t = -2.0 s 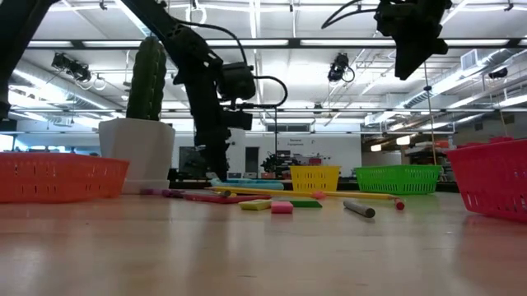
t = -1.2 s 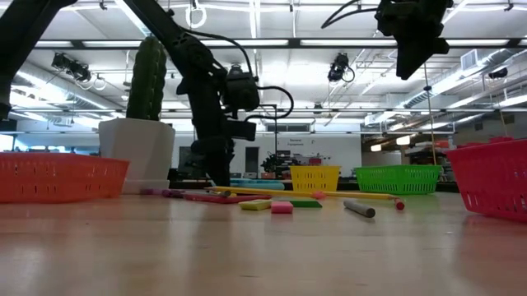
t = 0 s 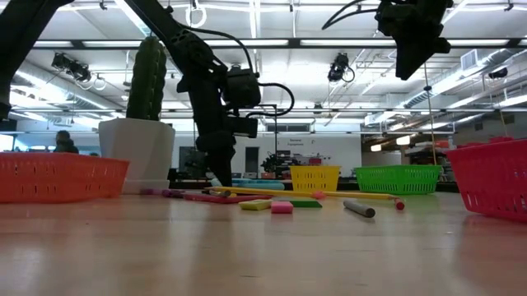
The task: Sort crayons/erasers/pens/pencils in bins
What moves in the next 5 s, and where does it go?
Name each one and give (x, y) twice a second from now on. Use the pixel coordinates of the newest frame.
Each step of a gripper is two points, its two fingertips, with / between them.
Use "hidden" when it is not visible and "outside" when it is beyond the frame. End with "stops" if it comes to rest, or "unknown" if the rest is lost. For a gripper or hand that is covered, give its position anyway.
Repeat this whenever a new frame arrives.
dark pen: (237, 193) (237, 193) (237, 193) (237, 193) (237, 193) (237, 193) (237, 193) (237, 192) (276, 141) (311, 56) (336, 5)
robot's left gripper: (230, 191)/(230, 191) (235, 179)/(235, 179) (233, 169)/(233, 169) (231, 170)/(227, 168) (215, 184)/(212, 184) (217, 194)/(214, 194) (218, 196)/(217, 196) (216, 193)/(216, 193) (252, 146)/(252, 144) (310, 60)/(311, 58) (334, 4)/outside
robot's right gripper: (398, 77)/(403, 80) (397, 77)/(402, 80) (397, 78)/(402, 80) (397, 78)/(402, 80) (392, 77)/(396, 79) (392, 77)/(396, 79) (392, 77)/(397, 79) (392, 77)/(397, 79) (392, 77)/(397, 79) (371, 32)/(378, 39) outside/(339, 10)

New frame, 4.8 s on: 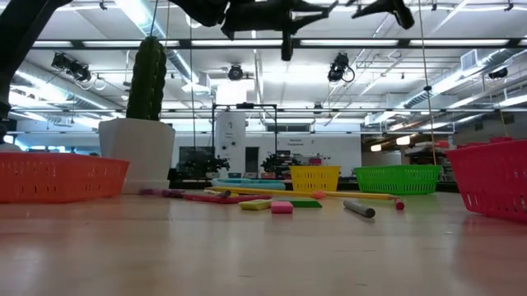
dark pen: (333, 6) (340, 3) (340, 3) (341, 2) (341, 2) (341, 1) hidden (348, 11) (364, 58) (381, 105) (393, 148)
robot's left gripper: (328, 10)/(329, 7) (337, 1)/outside (337, 1)/outside outside outside outside outside (336, 6)/outside outside outside outside
robot's right gripper: (344, 6)/(350, 17) outside/(337, 11) outside/(335, 2) outside outside/(336, 5) outside/(327, 3) outside (330, 3)/(331, 7) (375, 61)/(378, 64) (396, 128)/(398, 129) (406, 158)/(408, 158)

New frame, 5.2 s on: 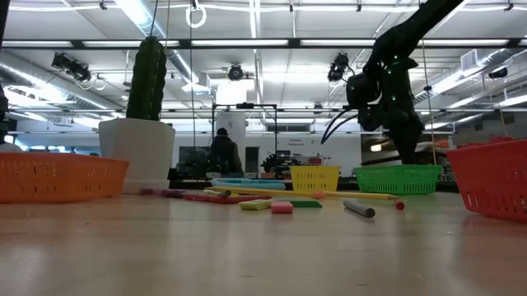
dark pen: (391, 159) (390, 174) hidden hidden hidden hidden hidden hidden hidden hidden hidden
robot's right gripper: (406, 163)/(407, 163) (406, 171)/(407, 171) (403, 178)/(404, 178) (411, 184)/(414, 184) (413, 174)/(418, 174) (414, 142)/(424, 144) (391, 113)/(406, 119) (374, 162)/(392, 166) (372, 194)/(390, 196) (358, 186)/(379, 190) (335, 161)/(359, 166)

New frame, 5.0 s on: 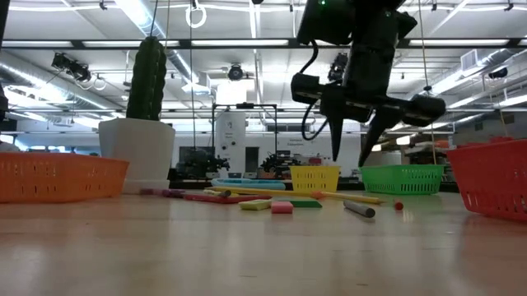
red pen: (398, 203) (398, 203) (398, 203) (398, 203) (395, 203) (396, 203) (393, 165) (445, 73) (511, 114) hidden hidden
yellow pencil: (351, 197) (351, 197) (351, 197) (362, 198) (368, 198) (368, 198) (363, 198) stops
robot's right gripper: (335, 161)/(359, 166) (390, 171)/(417, 170) (391, 191)/(418, 190) (387, 206)/(413, 206) (393, 207)/(399, 207) (390, 204)/(396, 204) (384, 167)/(390, 167) (430, 81)/(434, 84) outside outside outside

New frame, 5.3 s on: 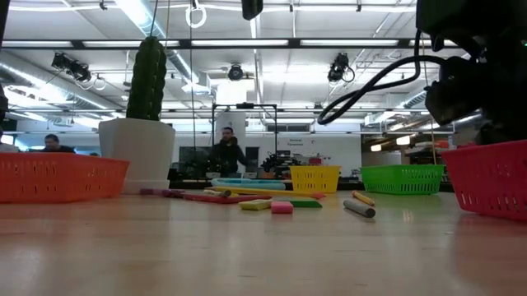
yellow pencil with pink eraser cap: (266, 192) (266, 192) (266, 192) (266, 192) (266, 192) (266, 192) (266, 192) (272, 178) (289, 137) (321, 143) (324, 152)
robot's right gripper: outside outside (463, 101)/(457, 111) (364, 97)/(356, 100) (321, 126)/(309, 126) (317, 181)/(306, 178) (316, 194)/(310, 193) (316, 199)/(313, 198) (327, 144)/(326, 145) (345, 140)/(347, 142) (344, 140)/(347, 142)

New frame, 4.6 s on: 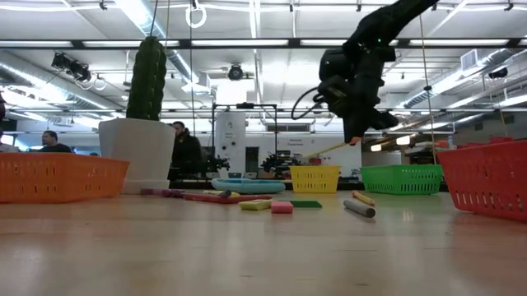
yellow pencil with pink eraser cap: (330, 149) (322, 153) (319, 159) (323, 166) (323, 170) stops
robot's left gripper: outside outside outside outside outside (215, 1)/outside (231, 78)/(242, 70) (237, 134)/(232, 133) (233, 165)/(224, 165) (208, 187)/(199, 186) (197, 183)/(190, 182)
robot's right gripper: (347, 142)/(350, 144) (342, 144)/(345, 145) (330, 149)/(333, 151) (336, 155)/(339, 157) (332, 155)/(338, 158) (331, 130)/(336, 133) (344, 63)/(349, 68) (361, 32)/(364, 38) (367, 25)/(370, 30) stops

